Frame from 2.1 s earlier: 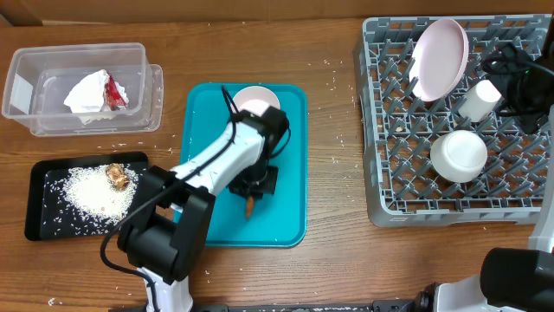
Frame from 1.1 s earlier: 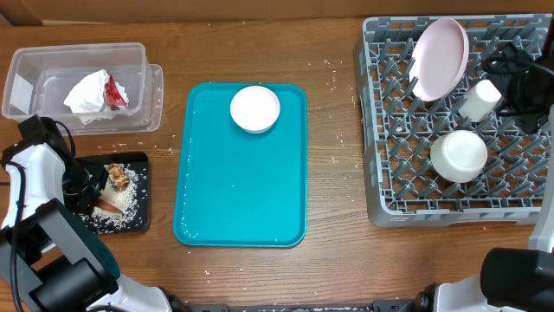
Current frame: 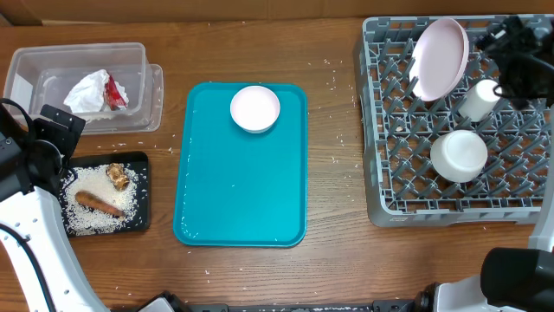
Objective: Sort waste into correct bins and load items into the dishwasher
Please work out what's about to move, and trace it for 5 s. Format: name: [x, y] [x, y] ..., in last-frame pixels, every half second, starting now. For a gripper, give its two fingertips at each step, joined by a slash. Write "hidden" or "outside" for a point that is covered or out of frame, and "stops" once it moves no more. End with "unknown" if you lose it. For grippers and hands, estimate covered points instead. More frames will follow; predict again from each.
small pink bowl: [255, 109] [255, 109] [255, 109] [255, 109] [255, 110] [255, 114] [255, 120] [314, 85] [532, 75] [530, 105] [524, 116]
robot's right gripper: [473, 37]/[499, 77] [255, 112]/[295, 105] [261, 123]/[298, 125] [218, 109]/[257, 97] [223, 132]/[249, 119] [226, 135]/[241, 127] [235, 130]/[236, 130] [277, 83]/[278, 83] [527, 45]/[527, 45] [528, 84]/[528, 84] [538, 94]/[538, 94]

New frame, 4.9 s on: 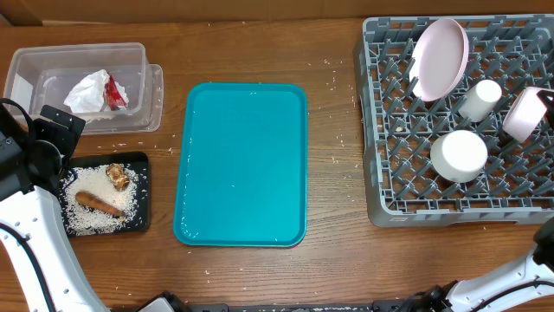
small pink bowl: [525, 114] [519, 120] [523, 141] [527, 152] stops
robot's right gripper: [540, 93]/[540, 93] [530, 102]/[530, 102] outside outside [472, 115]/[489, 128] [406, 159]/[440, 177] [399, 151]/[437, 161] [381, 187]/[420, 173] [385, 181]/[429, 169] [400, 176]/[445, 173] [400, 175]/[445, 173]

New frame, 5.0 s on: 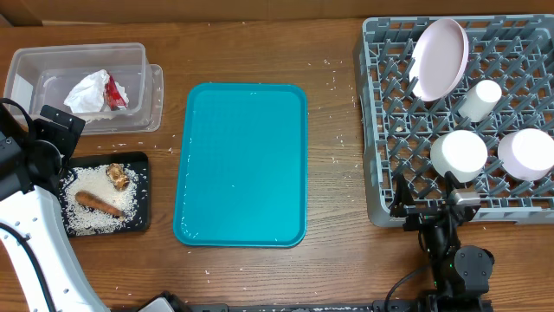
robot's left gripper: [54, 165]/[71, 120] [76, 181]/[98, 139] [140, 162]/[183, 155] [140, 178]/[186, 175] [155, 181]/[203, 186] [152, 184]/[199, 184] [139, 188]/[184, 180] stops

